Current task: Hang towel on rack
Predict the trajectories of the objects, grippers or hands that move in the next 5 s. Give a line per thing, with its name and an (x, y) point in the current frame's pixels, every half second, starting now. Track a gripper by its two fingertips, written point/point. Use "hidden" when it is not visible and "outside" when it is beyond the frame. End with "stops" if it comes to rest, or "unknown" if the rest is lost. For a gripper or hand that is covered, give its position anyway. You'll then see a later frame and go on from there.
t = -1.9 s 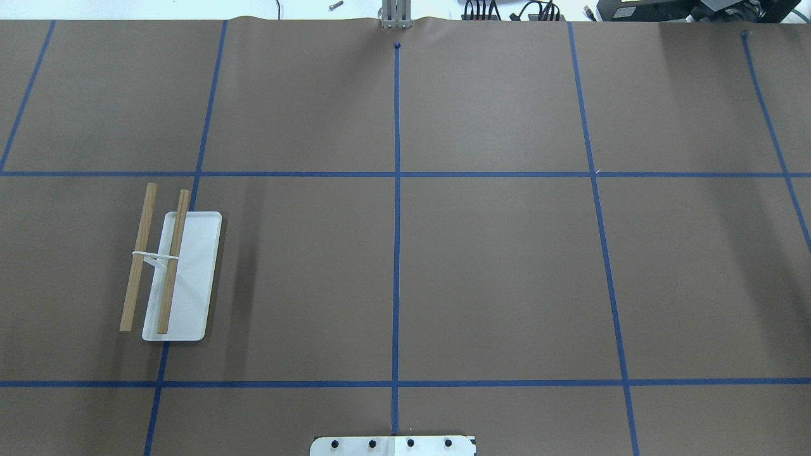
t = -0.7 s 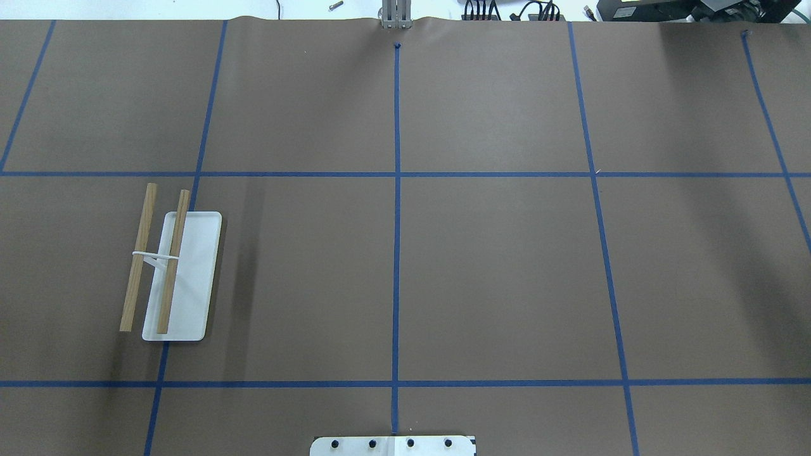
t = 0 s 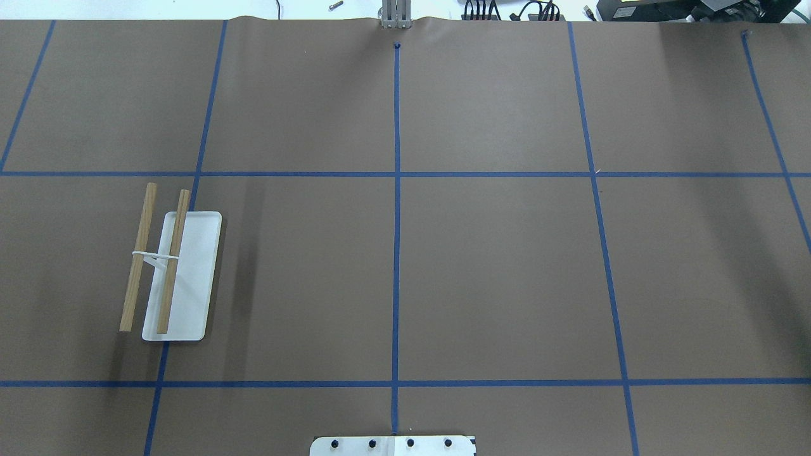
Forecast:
blue and grey towel: hidden hidden hidden hidden hidden hidden hidden hidden hidden (806, 218) (795, 183)

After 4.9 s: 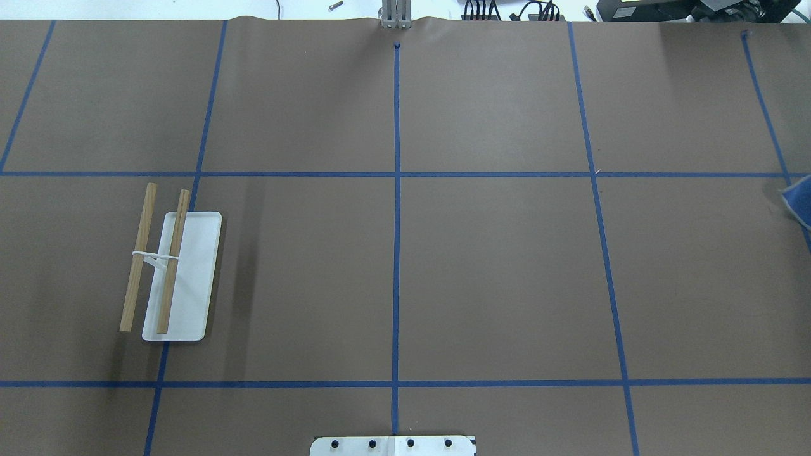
blue and grey towel: (802, 201) (767, 143) (686, 128) (597, 118) (487, 124) (422, 155) hidden (355, 215) hidden hidden hidden
robot's left gripper: outside outside outside outside (88, 75)/(121, 34) (192, 93)/(222, 46) (233, 125)/(264, 81) (262, 152)/(294, 110) (282, 172)/(313, 131) (290, 165)/(310, 138) (302, 152)/(302, 151)
robot's right gripper: outside outside (702, 73)/(702, 72) (598, 82)/(599, 82) (495, 88)/(495, 87) (410, 114)/(410, 114) (350, 161)/(351, 160) (321, 175)/(321, 174) stops

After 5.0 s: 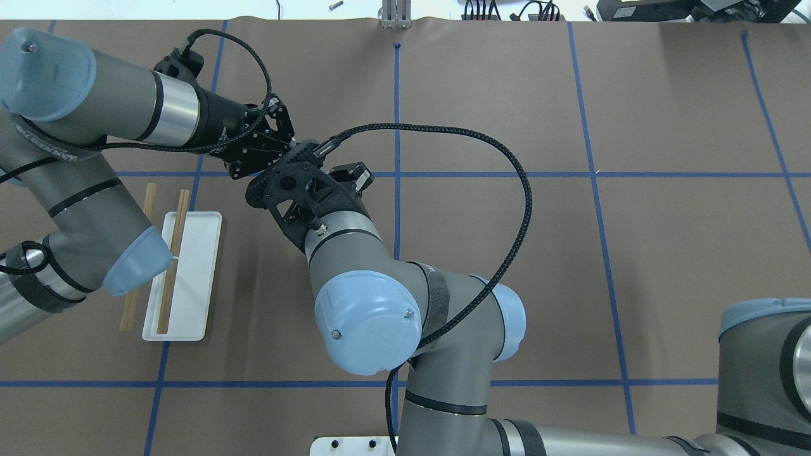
blue and grey towel: hidden hidden (294, 186) (290, 198) (222, 218) (182, 219) (175, 214) (176, 208) (176, 202) stops
robot's left gripper: (302, 152)/(302, 151) (301, 152)/(302, 151) (292, 155)/(292, 155) (257, 161)/(257, 161) (186, 184)/(186, 184) (130, 193)/(130, 193) (87, 182)/(88, 182) (68, 183)/(82, 176) outside/(38, 167) outside outside
robot's right gripper: (316, 174)/(316, 173) (313, 170)/(313, 170) (299, 181)/(336, 165) (399, 129)/(452, 115) (517, 87)/(562, 78) (615, 75)/(654, 60) (658, 75)/(695, 58) (685, 82)/(722, 65) (751, 97)/(789, 82) outside outside

